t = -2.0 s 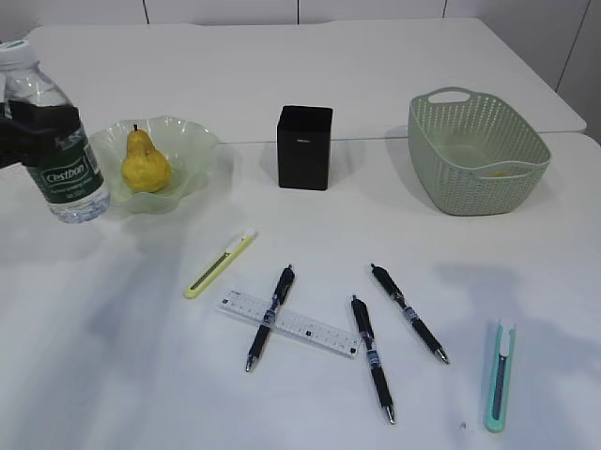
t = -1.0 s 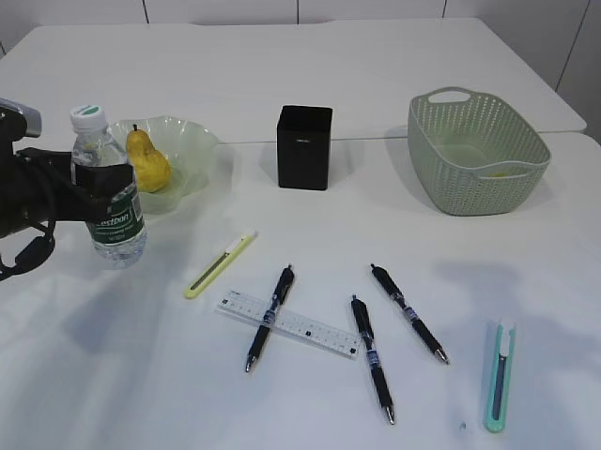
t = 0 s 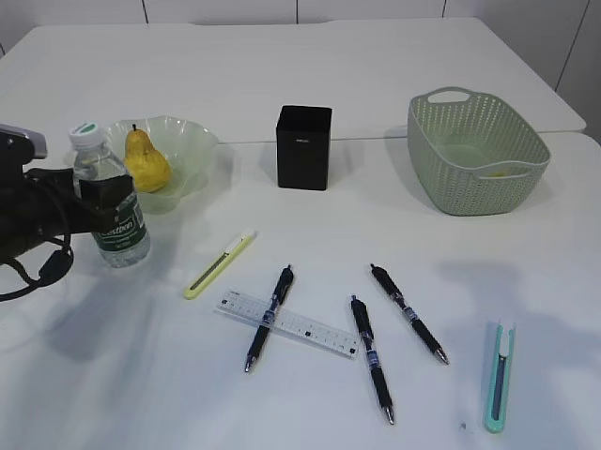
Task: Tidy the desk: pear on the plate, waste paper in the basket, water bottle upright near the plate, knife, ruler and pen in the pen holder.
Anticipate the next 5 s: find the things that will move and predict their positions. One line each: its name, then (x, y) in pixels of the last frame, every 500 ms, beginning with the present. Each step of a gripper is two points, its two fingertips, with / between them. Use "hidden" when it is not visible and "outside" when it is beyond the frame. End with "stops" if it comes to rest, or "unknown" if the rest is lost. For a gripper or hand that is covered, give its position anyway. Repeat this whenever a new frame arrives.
robot's left gripper: (99, 176)/(126, 182) (99, 176)/(126, 181) (97, 175)/(131, 182) (84, 167)/(121, 173) (81, 167)/(126, 175) (72, 137)/(119, 144) (40, 87)/(92, 95) outside outside outside (10, 137)/(65, 150)

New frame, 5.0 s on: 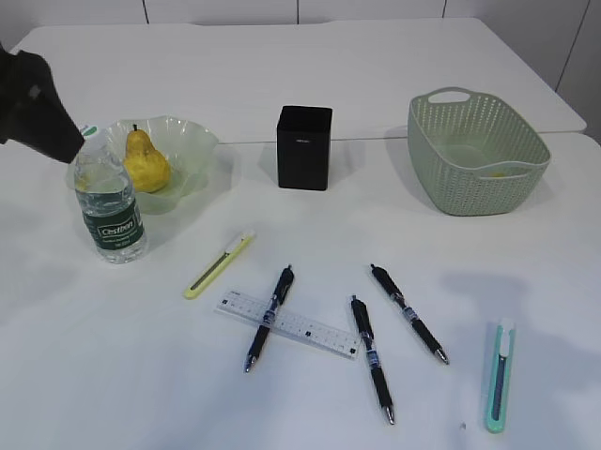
robot's left gripper: (10, 137)/(65, 150) (113, 137)/(156, 149) (168, 167)/(202, 179) (221, 205)/(250, 224) (228, 207)/(257, 225) (219, 224)/(246, 241) (217, 239)/(244, 255) (218, 241)/(244, 256) (220, 247)/(245, 262) stops

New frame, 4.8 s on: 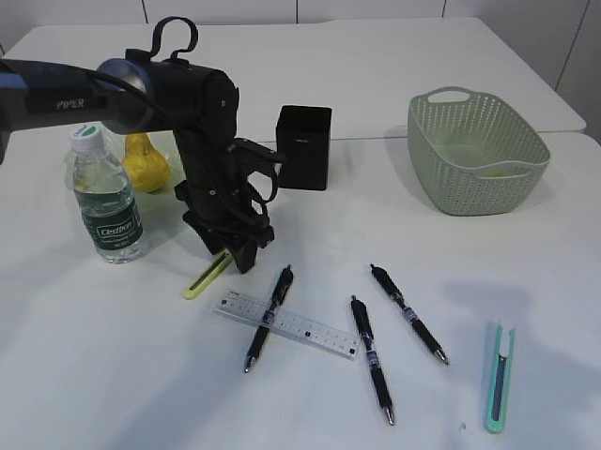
yellow utility knife: (220, 264) (220, 265) (221, 265) (222, 256) (230, 232) (248, 183) (258, 135) (267, 87) (285, 54) (305, 25) (319, 22)
robot's left gripper: (220, 248)/(244, 262) (221, 248)/(244, 262) (226, 252)/(239, 260) (227, 253)/(232, 257) (236, 217)/(241, 220) (253, 168)/(259, 171) (249, 116)/(256, 118) (266, 70)/(273, 72) outside outside outside

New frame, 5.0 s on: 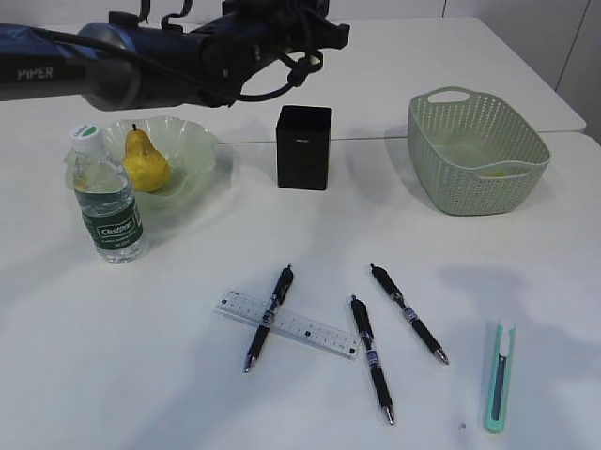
yellow utility knife: (319, 25) (319, 41) (315, 58) (309, 75) (306, 88) (306, 99) (306, 101) (306, 103) (305, 111) (295, 135) (295, 137)
robot's left gripper: (315, 2)/(322, 3) (317, 34)/(324, 36) (318, 43)/(325, 45) (307, 56)/(313, 57) (305, 75)/(312, 77) (306, 87)/(312, 89) (306, 87)/(312, 89) (306, 88)/(312, 89) (305, 92)/(313, 94) (298, 90)/(313, 94) (283, 72)/(299, 76)

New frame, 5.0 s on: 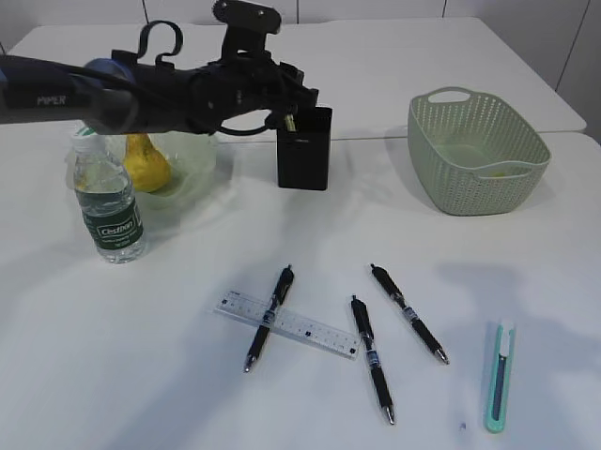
robot's left gripper: (280, 69)/(296, 73) (247, 10)/(264, 18) outside outside outside outside stops
robot's right gripper: outside outside outside outside outside (592, 301)/outside (541, 320)/(586, 338) (499, 347)/(543, 360) (492, 353)/(536, 367) (486, 350)/(529, 364) (484, 358)/(527, 372)

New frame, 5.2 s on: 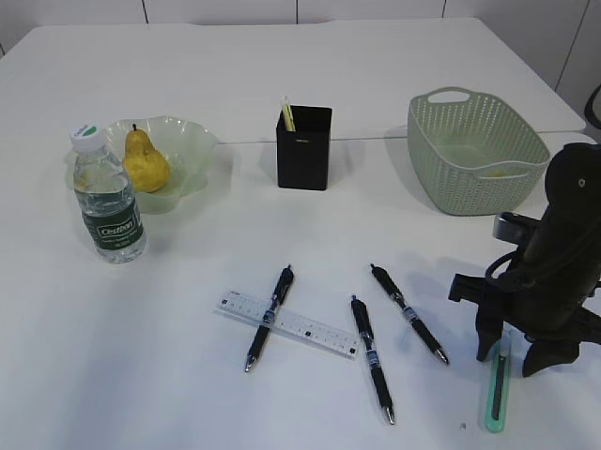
teal utility knife: (500, 377) (500, 377) (505, 375) (513, 372) (456, 194) (405, 76) (368, 28) (338, 48) (321, 64) (315, 80) (310, 99)
robot's right gripper: (484, 358)/(527, 372) (484, 358)/(527, 373) (498, 366)/(513, 371) (503, 362)/(516, 363) (439, 170)/(450, 169) (392, 47)/(401, 45) (363, 6)/(373, 3) (335, 41)/(344, 40) (316, 54)/(325, 52) (314, 80)/(322, 79) (307, 93)/(315, 90)

